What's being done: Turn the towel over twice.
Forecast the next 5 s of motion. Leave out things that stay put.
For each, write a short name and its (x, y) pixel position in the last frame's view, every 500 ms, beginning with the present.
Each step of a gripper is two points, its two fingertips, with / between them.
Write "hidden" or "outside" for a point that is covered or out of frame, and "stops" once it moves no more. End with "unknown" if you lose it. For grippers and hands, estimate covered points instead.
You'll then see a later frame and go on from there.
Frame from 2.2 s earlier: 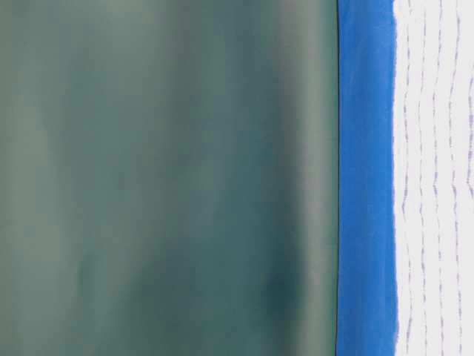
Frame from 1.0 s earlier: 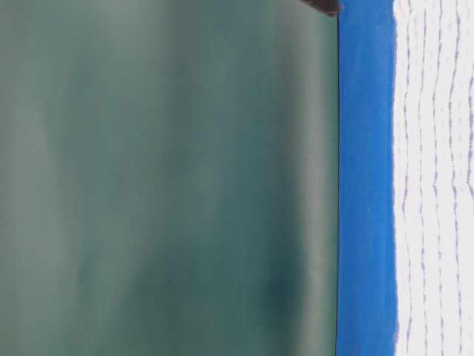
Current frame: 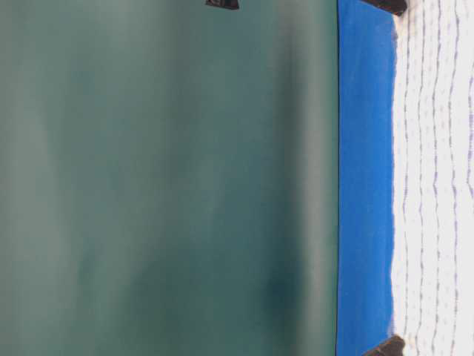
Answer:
white towel with blue stripes: (437, 178) (428, 175) (345, 182) (270, 166) (247, 162) (328, 172) (399, 177) (425, 178) stops
left gripper: (402, 341)/(400, 337) (400, 352)/(396, 348) (226, 329)/(224, 324) (173, 313)/(170, 309) (157, 310)/(153, 305) outside outside outside outside outside outside
right gripper: (405, 10)/(401, 14) (376, 17)/(371, 22) (251, 19)/(247, 24) (167, 10)/(163, 14) (152, 4)/(148, 8) outside outside outside outside outside outside

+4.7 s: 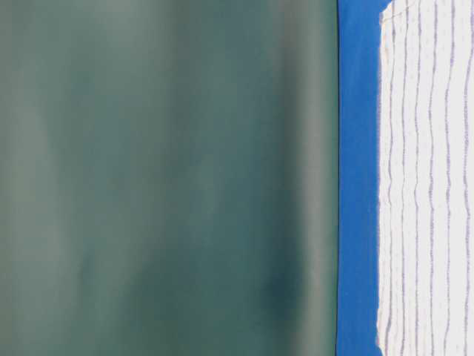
white towel with blue stripes: (428, 178) (428, 178) (428, 178) (428, 178) (428, 178) (428, 178) (422, 178) (386, 178) (302, 170) (251, 165) (242, 165)
left gripper: outside outside outside outside outside (389, 324)/(384, 319) (369, 316)/(365, 311) (298, 305)/(294, 300) (194, 292)/(191, 288) (141, 294)/(138, 290) (135, 295)/(131, 291)
right gripper: outside outside outside outside outside (388, 28)/(383, 34) (372, 31)/(368, 37) (301, 30)/(297, 35) (196, 29)/(193, 34) (139, 20)/(135, 26) (130, 18)/(126, 24)

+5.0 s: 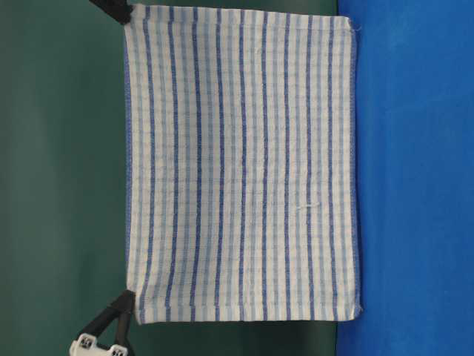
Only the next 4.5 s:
white towel with blue stripes: (242, 165) (270, 174) (397, 175) (410, 176) (423, 178) (427, 178) stops
left gripper: (135, 295)/(131, 291) (183, 325)/(178, 320) outside outside outside outside outside outside outside outside

